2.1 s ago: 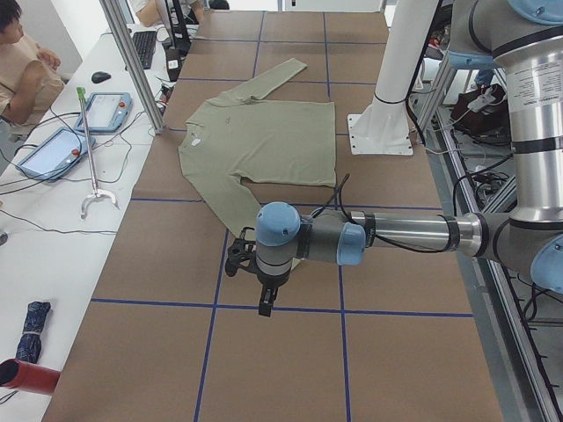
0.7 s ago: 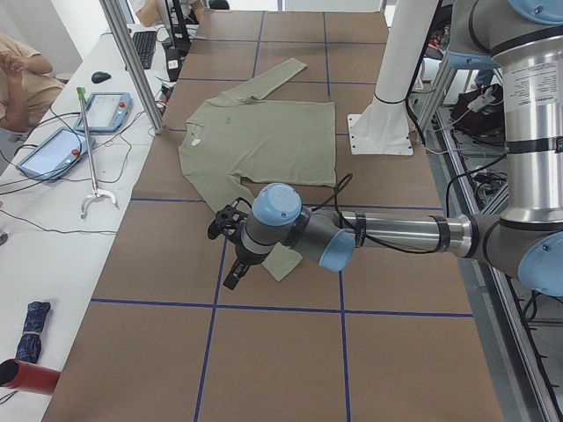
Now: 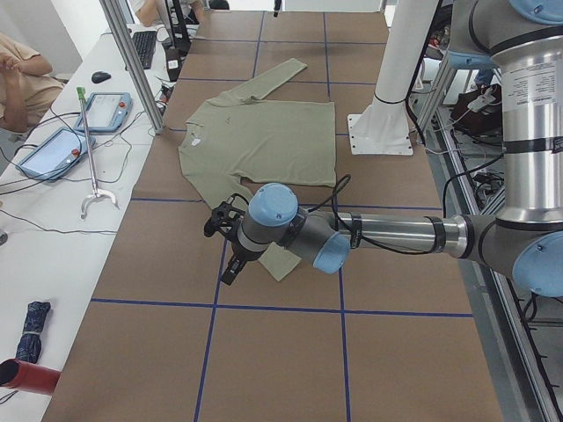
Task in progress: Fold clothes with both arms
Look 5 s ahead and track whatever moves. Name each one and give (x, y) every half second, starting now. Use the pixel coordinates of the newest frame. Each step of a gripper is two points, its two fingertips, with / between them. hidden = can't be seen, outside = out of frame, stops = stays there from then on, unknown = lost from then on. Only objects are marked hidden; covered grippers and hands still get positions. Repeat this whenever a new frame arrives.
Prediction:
robot's right gripper: (276, 19)/(275, 13) (278, 50)/(279, 45) (284, 61)/(284, 56) (288, 62)/(289, 56) (290, 63)/(291, 57) (291, 64)/(292, 59) (292, 64)/(292, 59) (291, 64)/(292, 61) (290, 61)/(290, 61) (284, 55)/(284, 55) (264, 61)/(264, 61)

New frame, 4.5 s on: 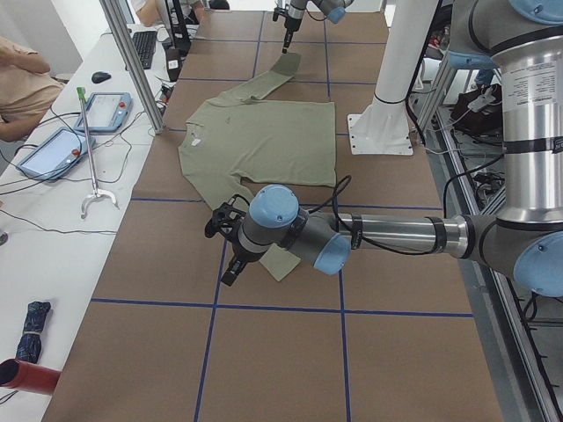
robot's left gripper: (228, 278)/(246, 252) (229, 279)/(246, 252) (229, 281)/(246, 254) (230, 286)/(247, 259) (232, 291)/(248, 263) (228, 287)/(245, 260) (210, 267)/(230, 243) (225, 260)/(246, 237) (262, 269)/(279, 247) (280, 268)/(295, 249) (291, 264)/(305, 247)
robot's right gripper: (284, 55)/(284, 55) (264, 61)/(264, 61) (233, 78)/(233, 77) (221, 115)/(222, 114) (222, 132)/(222, 132) (217, 131)/(219, 129) (204, 112)/(212, 102) (212, 71)/(217, 61) (234, 38)/(235, 30) (257, 30)/(258, 22) (260, 30)/(261, 22)

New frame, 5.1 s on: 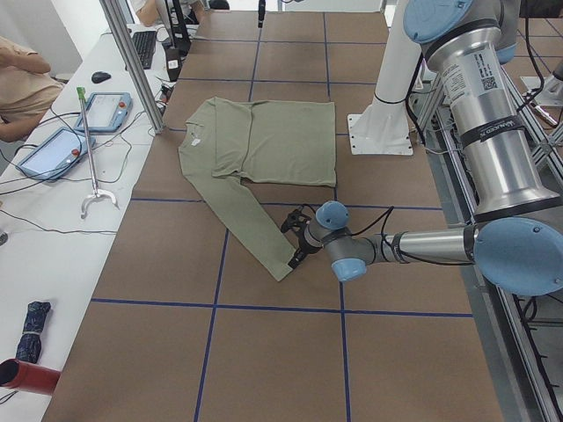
olive green long-sleeved shirt: (252, 156) (252, 156) (252, 156) (252, 156) (251, 153) (251, 150) (252, 146) (254, 142) stops
robot's left gripper: (292, 264)/(305, 247) (295, 263)/(303, 253) (296, 261)/(301, 255) (297, 255)/(298, 255) (275, 229)/(275, 229) (228, 169)/(228, 169) (204, 111)/(204, 111) (219, 92)/(219, 92) (246, 95)/(246, 95) (246, 91)/(249, 86) (228, 108)/(239, 97)
robot's right gripper: (260, 30)/(261, 22) (260, 30)/(261, 22) (260, 30)/(261, 22) (260, 30)/(261, 22) (262, 30)/(262, 22) (268, 25)/(266, 16) (269, 18)/(266, 9) (270, 17)/(267, 8) (269, 17)/(267, 8) (267, 17)/(265, 8) (258, 18)/(254, 10)

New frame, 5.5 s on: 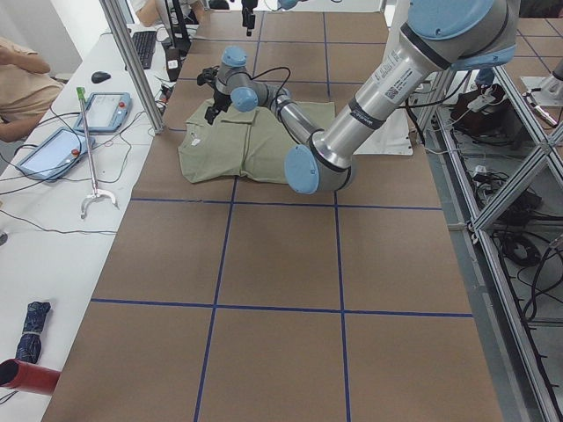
robot's left gripper: (210, 125)/(223, 114) (198, 144)/(215, 131) (197, 152)/(215, 140) stops
robot's right gripper: (248, 41)/(244, 33) (239, 80)/(237, 68) (243, 110)/(241, 95) (247, 125)/(245, 111) (249, 128)/(247, 119) (250, 128)/(249, 120) (250, 126)/(249, 121) (250, 123)/(250, 123) (238, 110)/(237, 110) (227, 96)/(227, 96) (226, 98)/(225, 92)

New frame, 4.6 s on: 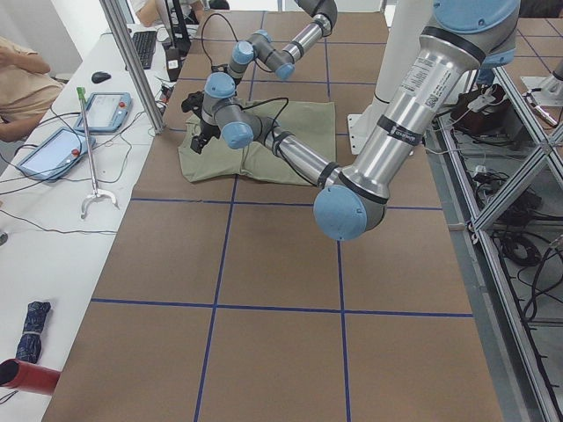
robot's left gripper: (199, 152)/(216, 139) (200, 153)/(217, 139) (218, 157)/(232, 140) (268, 159)/(274, 139) (302, 173)/(302, 155) (322, 182)/(321, 168) (329, 189)/(328, 175) (331, 188)/(330, 176) (331, 183)/(330, 177) (331, 173)/(331, 172) (331, 158)/(331, 157)
robot's right gripper: (227, 95)/(227, 95) (226, 100)/(224, 92) (242, 99)/(241, 88) (279, 85)/(281, 78) (313, 87)/(317, 81) (323, 89)/(326, 83) (323, 89)/(326, 83) (323, 89)/(326, 83) (323, 90)/(326, 84) (325, 91)/(329, 86) (329, 97)/(335, 93)

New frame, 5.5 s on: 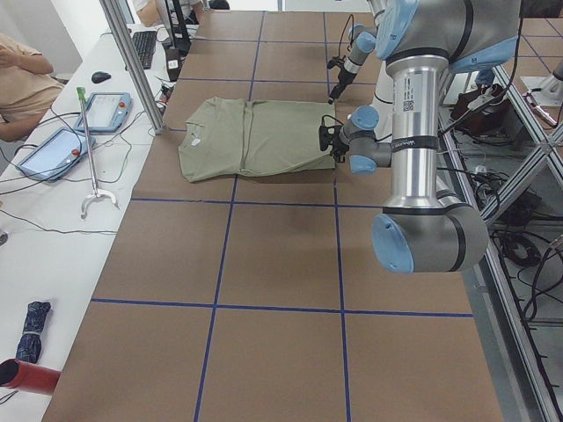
olive green long-sleeved shirt: (256, 138) (256, 136) (256, 135) (260, 133) (271, 130) (267, 135) (264, 140) (260, 144) stops
robot's left gripper: (331, 155)/(331, 154) (332, 155)/(331, 154) (332, 153)/(332, 153) (341, 130)/(341, 129) (353, 96)/(353, 96) (311, 114)/(311, 113) (272, 127)/(272, 126) (241, 147)/(241, 146) (229, 169)/(229, 168) (228, 173)/(228, 173) (229, 173)/(230, 167)
robot's right gripper: (330, 105)/(335, 99) (329, 106)/(334, 102) (329, 104)/(330, 104) (330, 79)/(330, 79) (332, 55)/(333, 55) (305, 65)/(305, 65) (280, 74)/(280, 73) (255, 79)/(255, 79) (239, 91)/(239, 91) stops

